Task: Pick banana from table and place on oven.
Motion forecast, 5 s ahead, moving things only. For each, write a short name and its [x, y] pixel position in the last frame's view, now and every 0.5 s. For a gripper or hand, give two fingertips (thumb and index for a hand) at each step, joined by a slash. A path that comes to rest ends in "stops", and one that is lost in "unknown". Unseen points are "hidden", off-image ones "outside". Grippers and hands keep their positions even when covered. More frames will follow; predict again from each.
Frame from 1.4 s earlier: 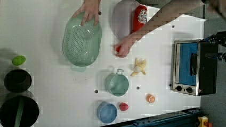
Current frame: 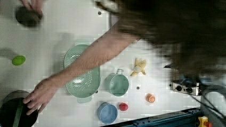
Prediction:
peeled toy banana: [139, 67] [139, 67] [139, 68] [138, 70] [139, 68] [162, 63] [207, 65] [222, 70] [213, 73] [209, 73] [209, 73]
small black cup: [29, 16] [16, 9] stops
black robot gripper: [164, 67]/[172, 80] [149, 64]/[156, 76] [142, 65]/[149, 75] [137, 67]/[143, 73] [138, 65]/[143, 69] [158, 59]/[163, 63] outside [221, 69]/[225, 73] [214, 68]/[219, 75] [212, 61]/[219, 70] [212, 56]/[221, 68]
hand on the left: [40, 14]/[30, 9] [25, 5]/[16, 0] outside outside outside outside outside outside outside outside outside

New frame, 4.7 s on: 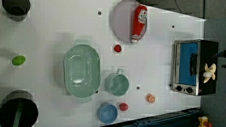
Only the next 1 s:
black robot gripper: [213, 56]/[221, 66] [212, 56]/[221, 70] [216, 57]/[225, 71]

